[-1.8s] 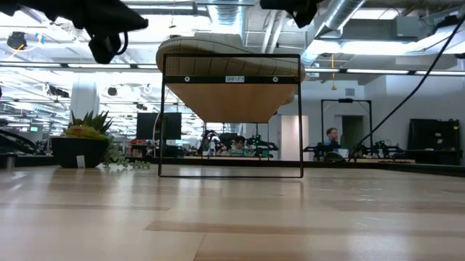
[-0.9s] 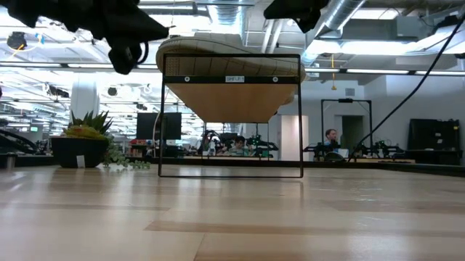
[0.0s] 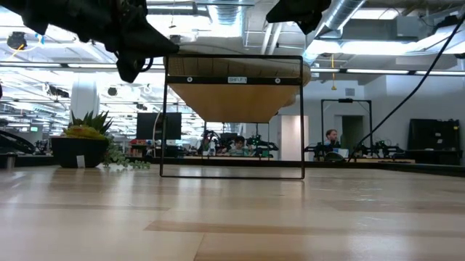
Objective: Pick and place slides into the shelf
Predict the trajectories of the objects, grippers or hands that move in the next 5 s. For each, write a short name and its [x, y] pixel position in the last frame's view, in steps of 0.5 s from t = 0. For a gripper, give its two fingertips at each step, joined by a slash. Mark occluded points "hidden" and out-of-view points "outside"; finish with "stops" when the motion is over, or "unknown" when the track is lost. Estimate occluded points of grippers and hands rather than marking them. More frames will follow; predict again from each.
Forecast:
robot's left gripper: [180, 52]/[180, 52] [178, 59]/[178, 59] [171, 45]/[171, 45] [182, 9]/[182, 9] [224, 6]/[224, 6] [226, 36]/[226, 36] [224, 40]/[224, 40] [226, 48]/[226, 48] [227, 56]/[227, 56] [226, 59]/[226, 59] [224, 62]/[224, 62]

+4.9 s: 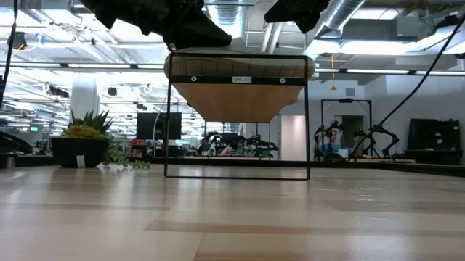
robot's left gripper: [225, 61]/[225, 61] [223, 65]/[223, 65] [221, 70]/[221, 70] [227, 56]/[227, 56] [223, 49]/[223, 46] outside outside outside outside [108, 16]/[94, 1] [119, 41]/[110, 26]
robot's right gripper: [267, 19]/[267, 19] [267, 19]/[267, 19] [267, 18]/[267, 18] [267, 18]/[267, 18] [267, 18]/[267, 18] [268, 11]/[268, 11] outside [348, 2]/[348, 2] [399, 9]/[399, 9] [399, 15]/[399, 15] [396, 18]/[396, 18]

